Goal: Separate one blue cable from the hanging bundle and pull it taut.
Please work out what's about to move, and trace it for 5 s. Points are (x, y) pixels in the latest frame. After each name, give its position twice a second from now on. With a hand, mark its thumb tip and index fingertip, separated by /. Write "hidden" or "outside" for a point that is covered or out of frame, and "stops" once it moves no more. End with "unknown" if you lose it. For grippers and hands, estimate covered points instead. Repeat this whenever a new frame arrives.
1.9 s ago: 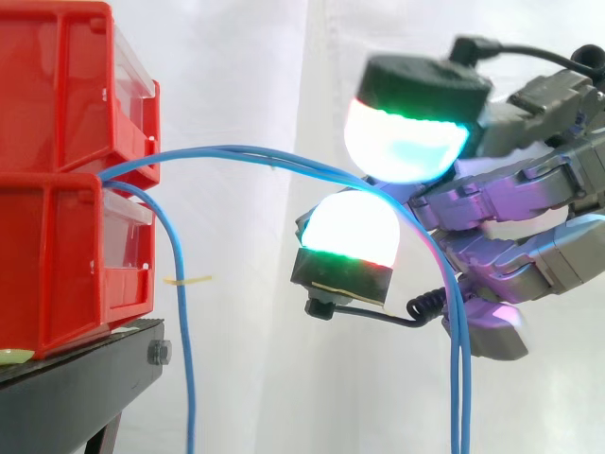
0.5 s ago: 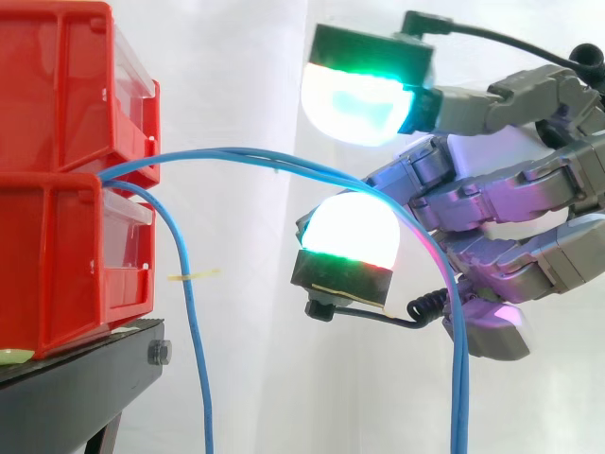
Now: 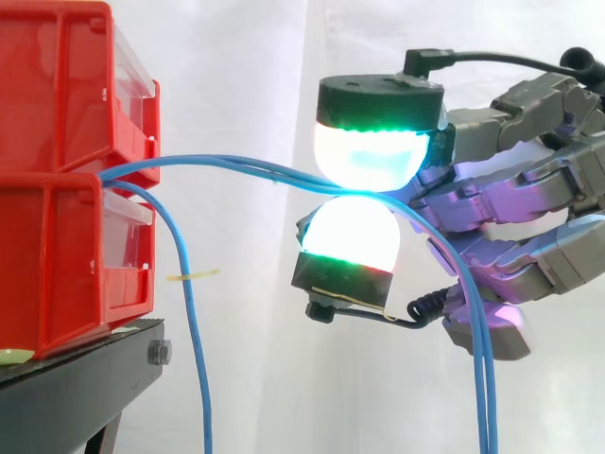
blue cable: (373, 196) (364, 191) (365, 191) (367, 191) (369, 193) (372, 198) (376, 209) (372, 239) (355, 291) (357, 279) (365, 237)
blue cable with yellow tag: (369, 196) (359, 188) (359, 195) (359, 201) (269, 245) (215, 270) (215, 271) (216, 271) (215, 271) stops
blue cable with yellow tag: (188, 291) (188, 291) (188, 291) (188, 291) (186, 294) (184, 295) (184, 295) (182, 296) (177, 299) (150, 306) (156, 306)
robot hand with glowing fingertips: (361, 170)/(352, 218) (408, 193)/(352, 216) (394, 188)/(352, 217) (380, 184)/(352, 218) (360, 162)/(355, 220) (357, 162)/(357, 222) (373, 188)/(360, 229) (385, 224)/(374, 263) (408, 287)/(397, 323) (553, 320)/(552, 359) (599, 254)/(594, 304)

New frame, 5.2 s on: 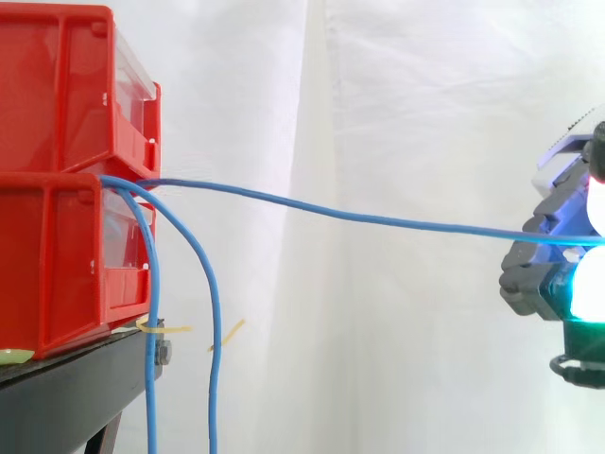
blue cable: (369, 219) (365, 219) (362, 219) (396, 200) (440, 178) (392, 182) (435, 49) (435, 34) (441, 111) (430, 154) (424, 149)
blue cable with yellow tag: (154, 306) (161, 306) (167, 306) stops
robot hand with glowing fingertips: (603, 214)/(597, 269) (597, 209)/(593, 259) (591, 203)/(589, 250) (589, 195)/(588, 239) (588, 185)/(588, 227) (573, 184)/(563, 223) (511, 8)/(488, 28) (497, 0)/(473, 12) (500, 40)/(487, 115) (479, 101)/(467, 188) (473, 146)/(450, 192)

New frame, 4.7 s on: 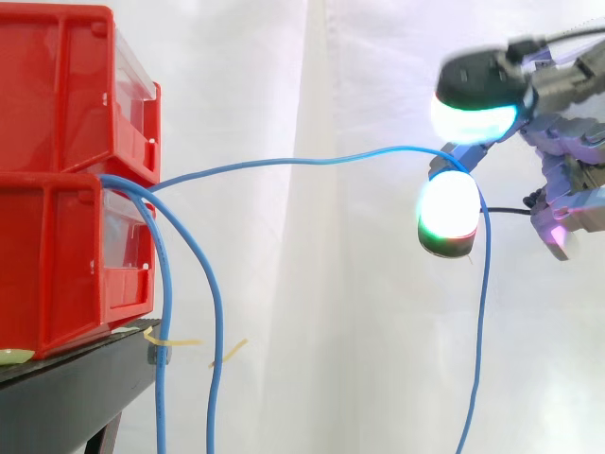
blue cable: (421, 149) (425, 148) (426, 145) (425, 141) (433, 151) (421, 131) (425, 111) (417, 106) (420, 110) (444, 155) (460, 171)
robot hand with glowing fingertips: (467, 125)/(450, 193) (476, 160)/(450, 192) (479, 172)/(451, 189) (476, 168)/(451, 186) (478, 182)/(458, 199) (454, 172)/(438, 183) (435, 159)/(421, 159) (440, 154)/(417, 145) (448, 155)/(424, 153) (492, 191)/(461, 198) (521, 201)/(485, 214)

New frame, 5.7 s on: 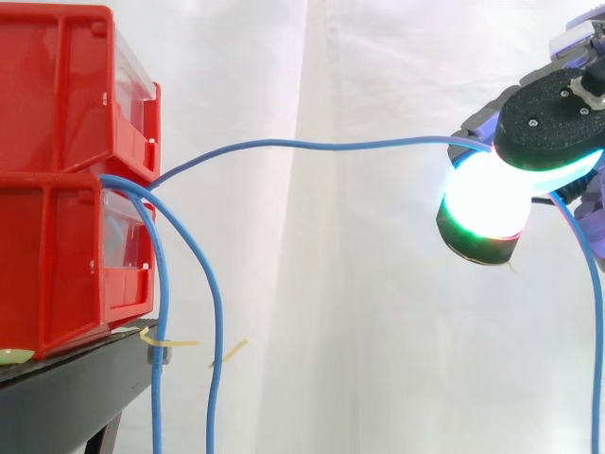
blue cable: (463, 142) (463, 138) (463, 125) (437, 140) (397, 179) (396, 178) (393, 177) (391, 179) (389, 183) stops
robot hand with glowing fingertips: (529, 168)/(488, 187) (527, 164)/(487, 183) (524, 147)/(486, 168) (532, 160)/(493, 182) (544, 201)/(503, 219) (540, 184)/(504, 218) (523, 139)/(506, 215) (520, 138)/(507, 215) (525, 166)/(507, 217) (527, 179)/(506, 218) (526, 180)/(506, 219)

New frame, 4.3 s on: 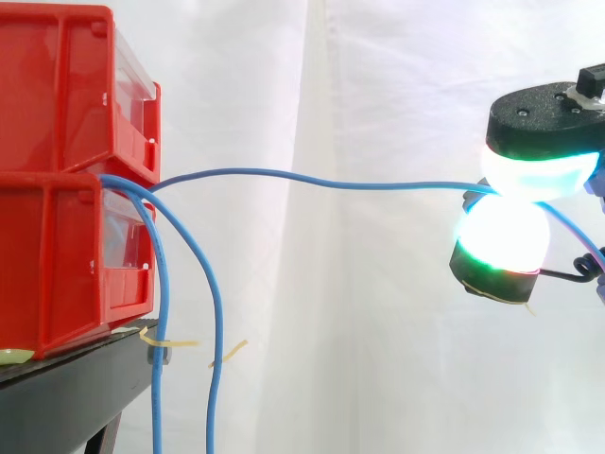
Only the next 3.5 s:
blue cable: (388, 186) (388, 186) (388, 187) (382, 209) (376, 230) (375, 216) (377, 182) (378, 174)
robot hand with glowing fingertips: (527, 178)/(507, 218) (526, 180)/(506, 219) (526, 180)/(506, 219) (552, 216)/(534, 254) (579, 252)/(562, 290) (574, 238)/(554, 275) (549, 192)/(526, 230) (543, 182)/(518, 219)

